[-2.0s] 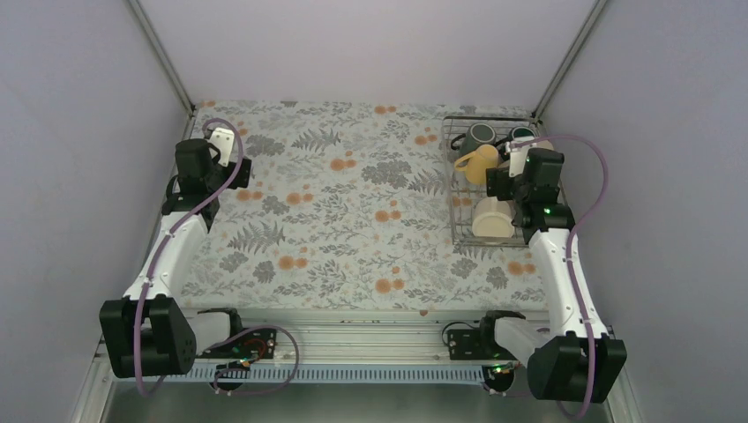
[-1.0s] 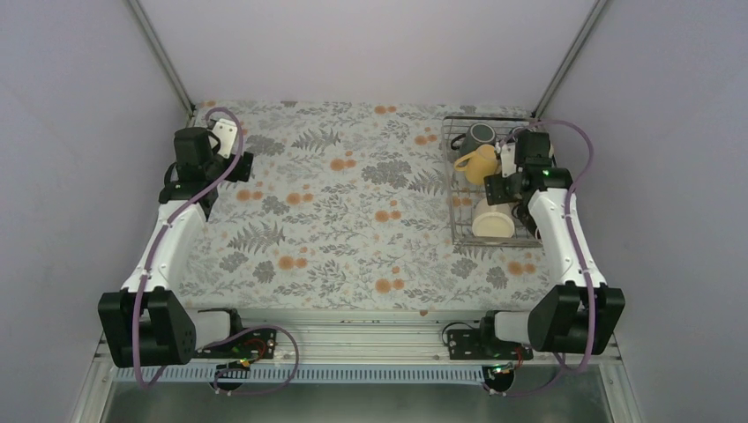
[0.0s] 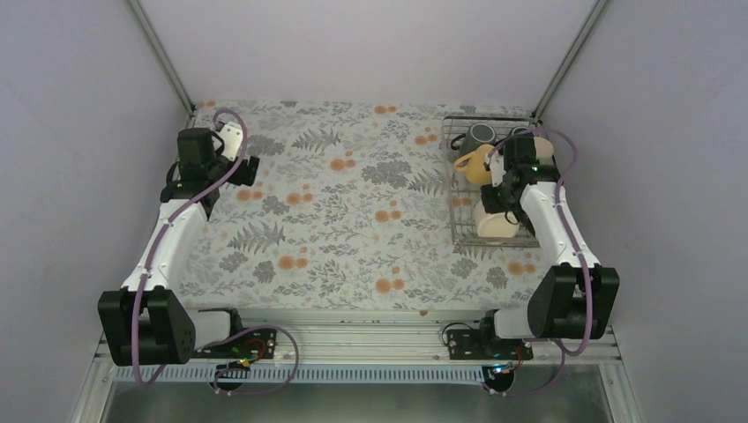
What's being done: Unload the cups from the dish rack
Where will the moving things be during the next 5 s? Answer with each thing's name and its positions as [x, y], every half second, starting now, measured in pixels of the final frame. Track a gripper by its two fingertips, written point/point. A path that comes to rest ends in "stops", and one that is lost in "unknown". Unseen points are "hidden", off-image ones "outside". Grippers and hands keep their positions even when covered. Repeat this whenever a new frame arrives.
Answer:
cream mug: [496, 219] [485, 194] [439, 171] [414, 152] [400, 152] [393, 156] [388, 159] [375, 168] hidden hidden hidden
robot's left gripper: [218, 144]/[256, 158] [260, 126]/[288, 149] [335, 139]/[342, 168] [376, 159]/[374, 182] [384, 151]/[377, 175] [389, 159]/[383, 169] [386, 175]/[384, 177] [372, 182]/[372, 184] [275, 120]/[277, 122] [240, 139]/[242, 141] [244, 151]/[245, 153]
robot's right gripper: [491, 203]/[497, 202] [485, 178]/[491, 176] [443, 155]/[447, 153] [421, 136]/[424, 133] [408, 139]/[410, 136] [399, 141]/[401, 138] [394, 142]/[396, 139] [402, 154]/[420, 129] [426, 159]/[453, 132] [429, 169]/[455, 141] [435, 168]/[462, 141]

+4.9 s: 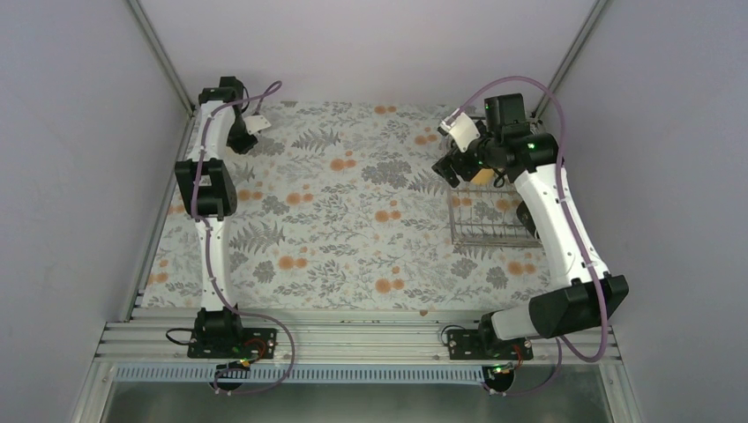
robot's left gripper: [243, 150]/[245, 152] [243, 152]/[246, 155] [238, 143]/[249, 155] [218, 80]/[248, 106] [264, 90]/[293, 120] [267, 98]/[296, 127] [268, 109]/[295, 137] [271, 112]/[298, 141] [274, 115]/[300, 143] stops
robot's right gripper: [435, 168]/[462, 141] [438, 171]/[466, 144] [440, 170]/[469, 144] [453, 171]/[484, 149] [470, 162]/[487, 133] [462, 167]/[467, 144] [468, 157]/[475, 137] [476, 157]/[494, 136] [480, 165]/[500, 147] [478, 163]/[496, 149] [480, 162]/[494, 151]

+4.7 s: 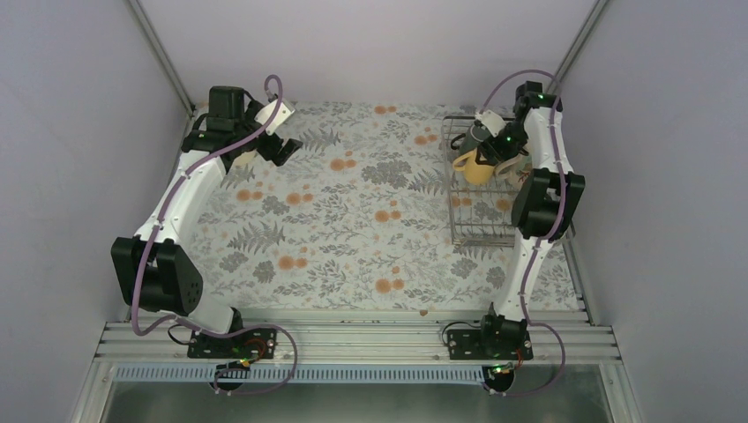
yellow mug: [476, 165] [478, 162] [479, 160] [479, 160] [477, 160] [475, 157] [474, 157] [473, 159] [473, 159] [475, 151] [475, 127]
robot's left gripper: [275, 116]/[301, 144] [283, 119]/[307, 148] [346, 118]/[361, 155] [409, 136]/[413, 173] [450, 127]/[449, 163] [457, 133]/[454, 166] [460, 145]/[459, 170] [460, 151]/[459, 162] [461, 155]/[461, 159] [462, 151]/[462, 155] [456, 127]/[458, 131]
robot's right gripper: [479, 162]/[494, 151] [482, 161]/[496, 151] [486, 151]/[501, 140] [486, 153]/[502, 142] [485, 156]/[501, 144] [483, 154]/[500, 142] [482, 151]/[498, 138] [480, 155]/[496, 142] [480, 155]/[496, 143] [481, 153]/[499, 137] [495, 129]/[530, 103]

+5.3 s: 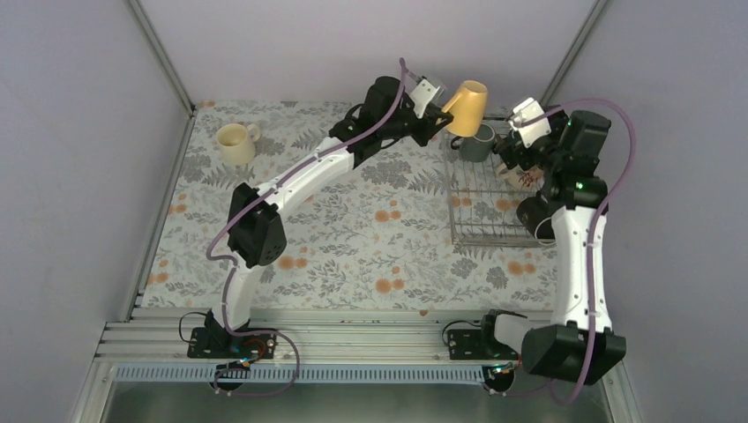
yellow mug: [465, 109] [449, 112] [456, 115] [465, 117] [471, 116] [472, 116] [474, 121] [452, 107] [408, 90] [348, 166] [368, 175]
robot's left gripper: [448, 116]/[452, 118] [434, 121]/[438, 121] [443, 125]/[447, 124] [452, 129]/[456, 128] [457, 128]/[460, 127] [459, 127]/[462, 125] [459, 130]/[479, 127] [396, 85]/[419, 89] [296, 54]/[334, 79] [238, 76]/[273, 113] [238, 108]/[267, 146]
robot's right gripper: [498, 137]/[537, 110] [478, 155]/[515, 127] [471, 154]/[504, 128] [471, 143]/[498, 122] [480, 132]/[495, 121] [490, 126]/[493, 124] [493, 125]/[495, 124] [480, 105]/[481, 103] [421, 68]/[422, 66] [354, 151]/[354, 150] [373, 160]/[373, 158]

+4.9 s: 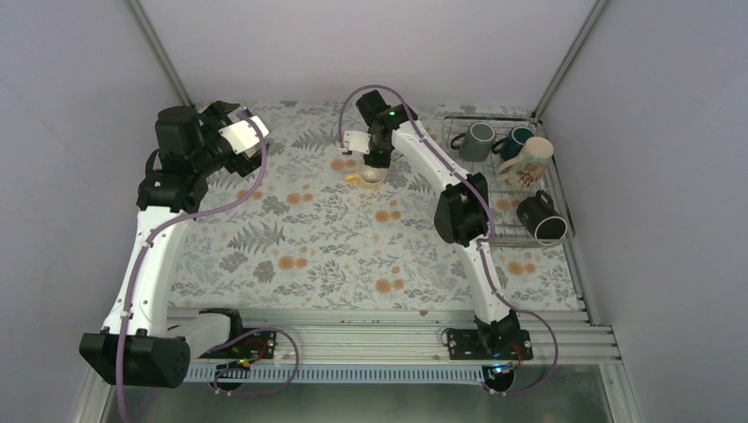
yellow mug: [369, 176] [362, 168] [362, 167] [362, 166] [362, 166] [360, 164] [358, 163] [358, 158] hidden hidden [361, 155]
robot's left gripper: [238, 106]/[266, 144] [244, 118]/[271, 156] [249, 127]/[275, 165] [280, 114]/[308, 152] [373, 142]/[383, 175] [398, 175]/[398, 177] [386, 173]/[386, 174] [375, 174]/[375, 175] [394, 155]/[401, 186] [386, 130]/[397, 168] [344, 105]/[363, 142]
robot's right gripper: [372, 160]/[373, 159] [372, 153]/[373, 144] [371, 147]/[378, 123] [395, 108]/[423, 77] [467, 101]/[505, 82] [491, 102]/[525, 89] [488, 102]/[521, 89] [486, 107]/[518, 94] [479, 128]/[507, 115] [464, 157]/[481, 133] [468, 141]/[478, 119]

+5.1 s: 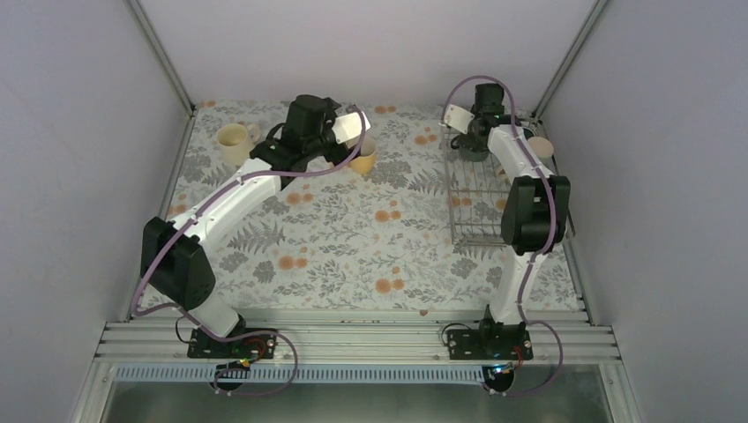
grey-green mug: [475, 141] [473, 141] [472, 141] [470, 141] [471, 145] [476, 140] [458, 121] [437, 123] [429, 120] [428, 124] [428, 129]
robot's left gripper: [340, 107]/[359, 143] [328, 113]/[348, 147] [328, 115]/[349, 149] [328, 115]/[349, 149] [331, 118]/[352, 152] [351, 112]/[371, 147] [389, 116]/[397, 150] [413, 129]/[416, 160] [419, 129]/[421, 151] [421, 138]/[421, 140] [412, 144]/[413, 146]
robot's right gripper: [466, 140]/[476, 118] [459, 145]/[467, 124] [460, 141]/[467, 122] [467, 125]/[468, 121] [468, 127]/[469, 124] [480, 120]/[481, 117] [467, 89]/[469, 86] [443, 95]/[445, 93] [434, 93]/[435, 91] [436, 95]/[437, 93] [424, 108]/[450, 78]

